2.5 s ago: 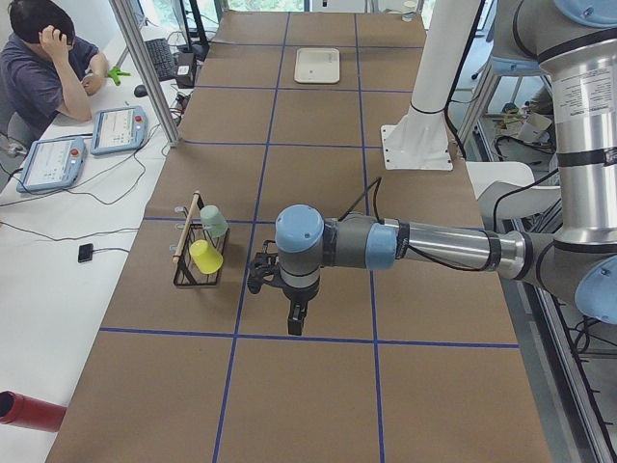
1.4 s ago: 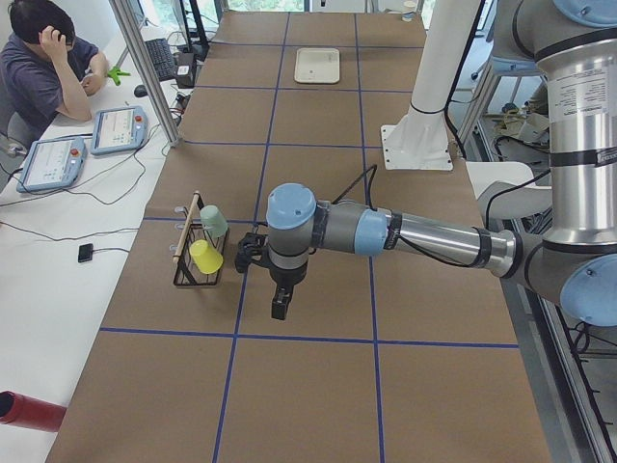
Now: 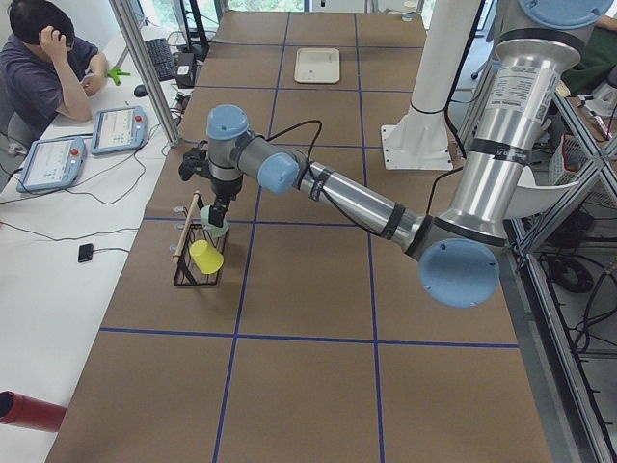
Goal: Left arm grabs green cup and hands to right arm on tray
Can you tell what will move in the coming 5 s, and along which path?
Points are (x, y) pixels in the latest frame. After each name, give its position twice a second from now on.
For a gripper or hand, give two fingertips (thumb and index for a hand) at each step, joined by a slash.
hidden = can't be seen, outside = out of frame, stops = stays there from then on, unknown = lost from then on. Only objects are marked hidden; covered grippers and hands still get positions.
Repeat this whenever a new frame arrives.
pale green cup: (214, 221) (214, 221) (214, 221) (214, 221) (215, 221) (213, 216) (211, 209) (209, 202) (213, 185) (219, 167) (227, 147)
hand on the left: (40, 35)/(49, 27) (40, 35)/(48, 28) (40, 36)/(46, 29) (42, 37)/(47, 31) (60, 40)/(70, 40) (66, 41)/(77, 43) stops
hand on the right: (85, 79)/(82, 88) (85, 79)/(82, 88) (85, 79)/(82, 88) (84, 76)/(80, 83) (73, 47)/(68, 46) (69, 38)/(65, 33) stops
robot's left gripper: (219, 225)/(231, 201) (207, 212)/(218, 190) (206, 216)/(218, 196) (206, 224)/(218, 204) (206, 225)/(218, 205) (208, 225)/(219, 206) (209, 221)/(217, 207) (203, 208)/(212, 194) (203, 183)/(212, 168) (211, 165)/(217, 149) (223, 153)/(226, 137)
robot's right gripper: (324, 8)/outside (324, 8)/outside (323, 8)/outside (323, 8)/outside (323, 8)/outside (323, 8)/outside (323, 8)/outside (323, 8)/outside (322, 7)/outside (315, 9)/(315, 1) (304, 17)/(307, 11)

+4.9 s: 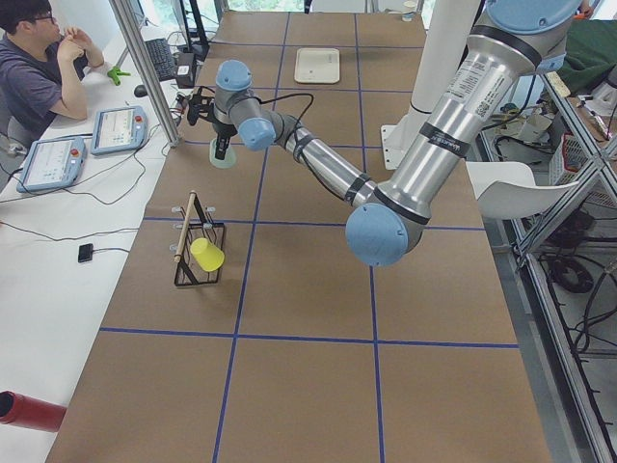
pale green cup: (223, 153) (236, 130) hidden hidden hidden (320, 57) (322, 57) (326, 57) (328, 55) stops
robot's left gripper: (220, 158)/(224, 142) (236, 138)/(236, 120) (260, 117)/(258, 98) (286, 98)/(283, 79) (306, 86)/(303, 67) (317, 74)/(312, 55) (323, 72)/(318, 54) (325, 72)/(321, 54) (327, 70)/(322, 52) stops
robot's right gripper: (308, 15)/(309, 8) (297, 21)/(301, 19) (296, 23)/(300, 27) (302, 23)/(304, 33) (312, 22)/(312, 39) (324, 13)/(324, 37) (327, 20)/(328, 45) (324, 27)/(327, 53) (323, 27)/(325, 53) stops

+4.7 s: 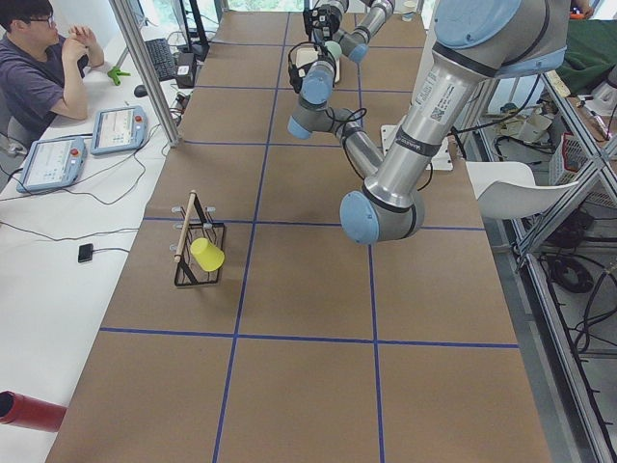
pale green cup: (330, 53) (330, 53) (324, 53) (313, 54) (302, 55) (296, 52) (290, 50) (288, 46) (303, 36) (309, 40) (312, 47)
robot's left gripper: (329, 67)/(324, 49) (330, 67)/(325, 49) (330, 67)/(324, 42) (328, 66)/(322, 39) (322, 72)/(316, 45) (304, 89)/(299, 62) (279, 111)/(277, 85) (255, 138)/(258, 114) (237, 189)/(251, 168) (240, 258)/(256, 233) (262, 313)/(272, 281)
robot's right gripper: (321, 28)/(324, 54) (322, 37)/(323, 50) (321, 41)/(322, 49) (319, 47)/(319, 48) (300, 51)/(301, 52) (284, 43)/(285, 44) (277, 46)/(278, 47) (287, 48)/(287, 47) (304, 41)/(304, 41) (312, 45)/(312, 44) (317, 48)/(317, 48)

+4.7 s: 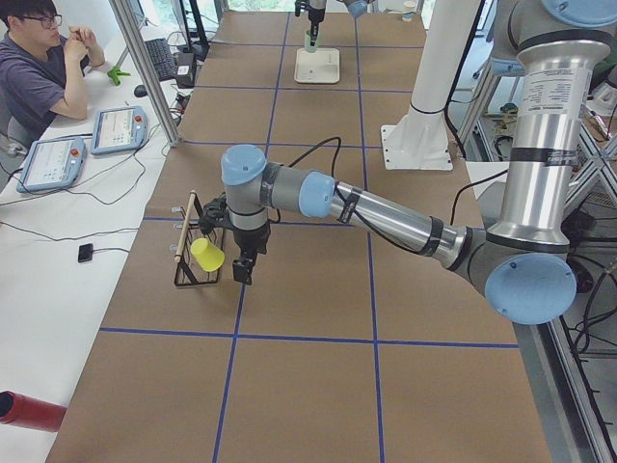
pale green cup: (311, 41) (312, 50) (313, 58) stops
robot's left gripper: (248, 282)/(262, 254) (265, 316)/(274, 283) (266, 317)/(275, 284) (266, 316)/(275, 283) (270, 319)/(278, 285) (287, 330)/(293, 296) (300, 322)/(300, 286) (304, 324)/(302, 288) (306, 340)/(307, 304) stops
robot's right gripper: (314, 46)/(314, 46) (317, 49)/(317, 49) (317, 60)/(317, 60) (316, 64)/(316, 60) (313, 51)/(314, 41) (309, 29)/(308, 19) (310, 11)/(307, 2) (321, 5)/outside (326, 3)/outside stops

